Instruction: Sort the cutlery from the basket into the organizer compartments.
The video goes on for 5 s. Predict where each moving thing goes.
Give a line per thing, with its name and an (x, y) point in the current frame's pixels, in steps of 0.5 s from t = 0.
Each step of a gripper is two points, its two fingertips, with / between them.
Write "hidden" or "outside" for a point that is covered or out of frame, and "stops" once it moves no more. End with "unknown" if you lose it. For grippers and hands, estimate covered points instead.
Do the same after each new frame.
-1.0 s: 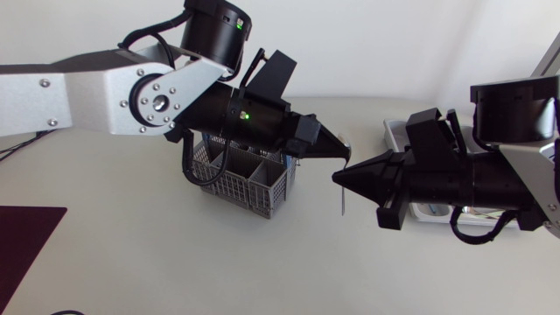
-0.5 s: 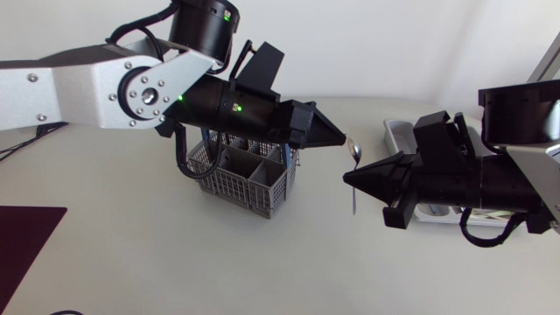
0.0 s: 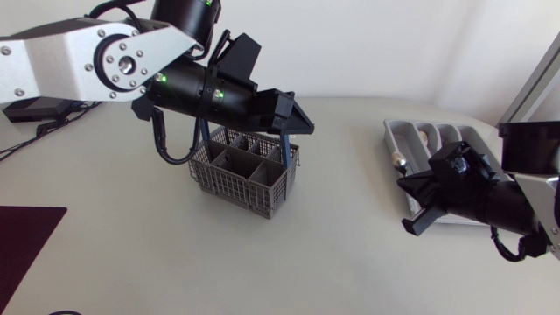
small metal spoon: (407, 184) (467, 188) (502, 196) (508, 203) (502, 207) (493, 210) (486, 213) hidden (486, 213) stops
grey cutlery basket with blue handle: (245, 166) (245, 166) (245, 166) (245, 166) (245, 166) (245, 166) (245, 166) (245, 166) (247, 166) (264, 162) (277, 161)
robot's left gripper: (289, 136)/(315, 138) (252, 136)/(277, 142) (247, 139)/(271, 147) (247, 141)/(272, 149) (247, 142)/(273, 150) (238, 134)/(264, 142) (182, 125)/(206, 131) (164, 152)/(177, 156) (192, 169)/(195, 170) (219, 174)/(220, 175) (229, 186)/(230, 187)
robot's right gripper: (395, 183)/(395, 183) (469, 180)/(469, 179) (494, 195)/(494, 195) (496, 202)/(496, 202) (487, 215)/(491, 211) (499, 202)/(522, 183) (439, 179)/(465, 157) (355, 185)/(371, 168) (301, 177)/(303, 174) (315, 172)/(315, 171) (327, 169)/(327, 168)

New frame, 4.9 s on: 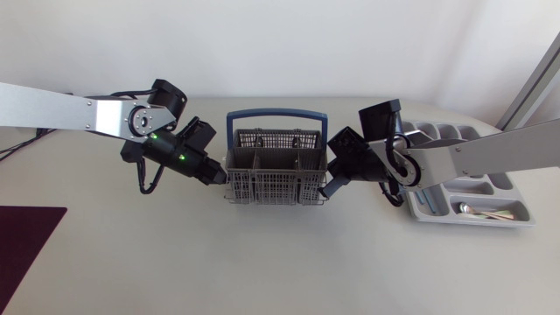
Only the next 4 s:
robot's left gripper: (229, 186)/(230, 187) (232, 188)/(233, 188) (223, 181)/(224, 182) (209, 177)/(210, 177) (161, 152)/(179, 164) (115, 145)/(154, 166) (75, 148)/(126, 170) (73, 176)/(125, 189) (76, 197)/(124, 200)
robot's right gripper: (326, 169)/(327, 168) (329, 168)/(330, 167) (326, 177)/(327, 176) (351, 163)/(352, 162) (397, 150)/(424, 134) (446, 156)/(503, 134) (453, 178)/(512, 164) (444, 191)/(497, 188) (440, 195)/(490, 195)

